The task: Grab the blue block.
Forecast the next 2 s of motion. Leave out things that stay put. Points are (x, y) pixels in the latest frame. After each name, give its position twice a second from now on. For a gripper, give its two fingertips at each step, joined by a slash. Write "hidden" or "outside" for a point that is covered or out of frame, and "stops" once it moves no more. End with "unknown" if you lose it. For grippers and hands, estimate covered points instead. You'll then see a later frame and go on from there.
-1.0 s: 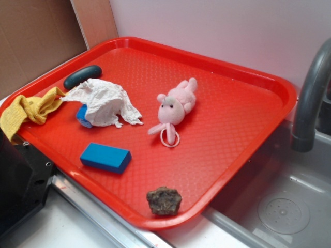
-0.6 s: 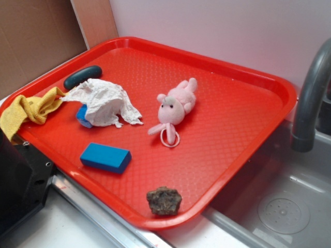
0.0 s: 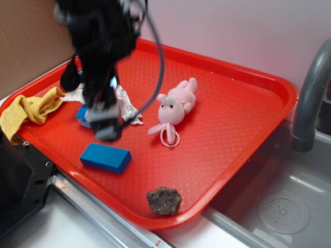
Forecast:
blue rectangular block: (105, 158) (105, 158) (105, 158) (72, 118) (38, 77)
robot's right gripper: (112, 85)/(117, 121) (104, 123)/(93, 158) (119, 147)/(110, 178) (122, 150)/(120, 173) (75, 91)/(86, 105)

